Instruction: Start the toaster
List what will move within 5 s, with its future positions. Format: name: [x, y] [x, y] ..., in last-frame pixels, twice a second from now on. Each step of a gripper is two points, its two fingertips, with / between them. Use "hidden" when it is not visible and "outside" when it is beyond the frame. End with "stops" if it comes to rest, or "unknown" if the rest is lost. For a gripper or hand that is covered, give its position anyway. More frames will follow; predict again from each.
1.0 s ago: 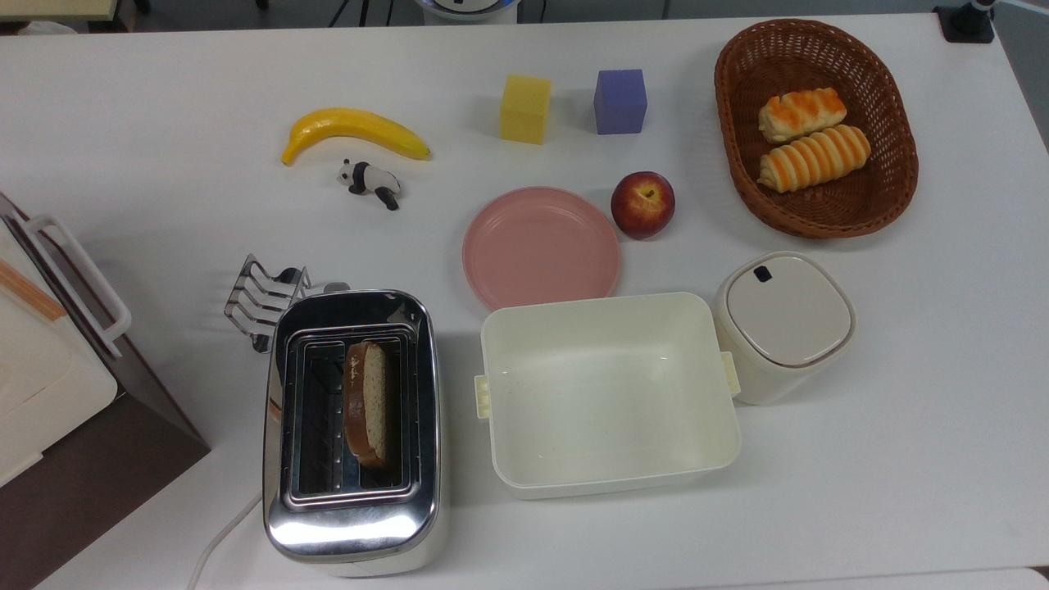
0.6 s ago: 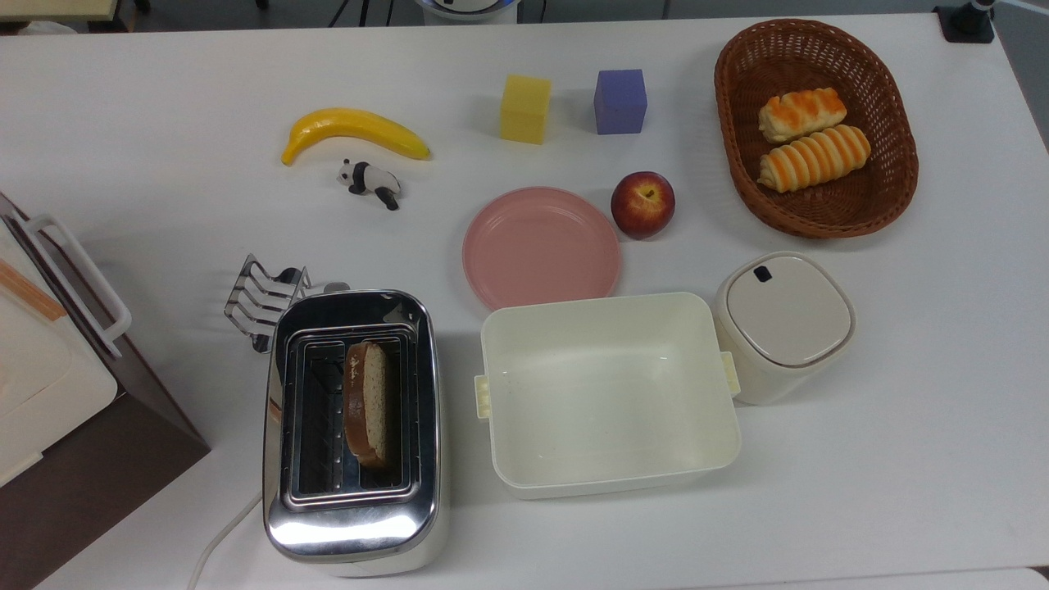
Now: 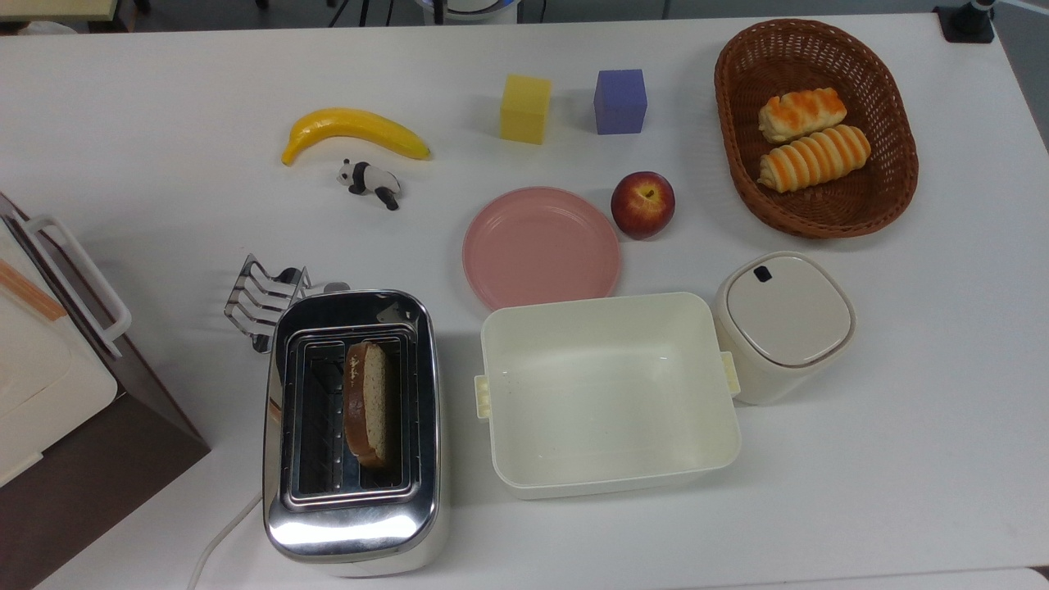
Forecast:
gripper: [338, 2]/[435, 17] [295, 51]/[385, 69] [320, 116]/[331, 119] [326, 208]/[327, 208] [325, 261]/[326, 261] [321, 284]/[322, 284] [322, 289]/[323, 289] [326, 292]/[327, 292] [330, 303]/[331, 303] stops

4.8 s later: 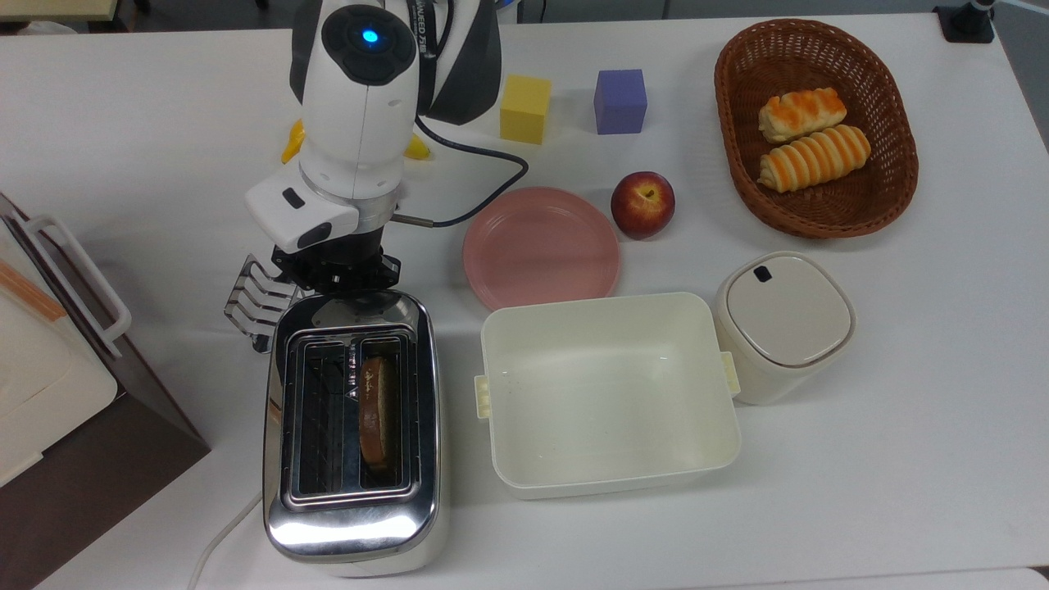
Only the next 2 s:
gripper: [333, 311]/[333, 311] [319, 303]/[319, 303] [333, 175]/[335, 176] [325, 54]/[379, 66] [332, 18]/[430, 33]

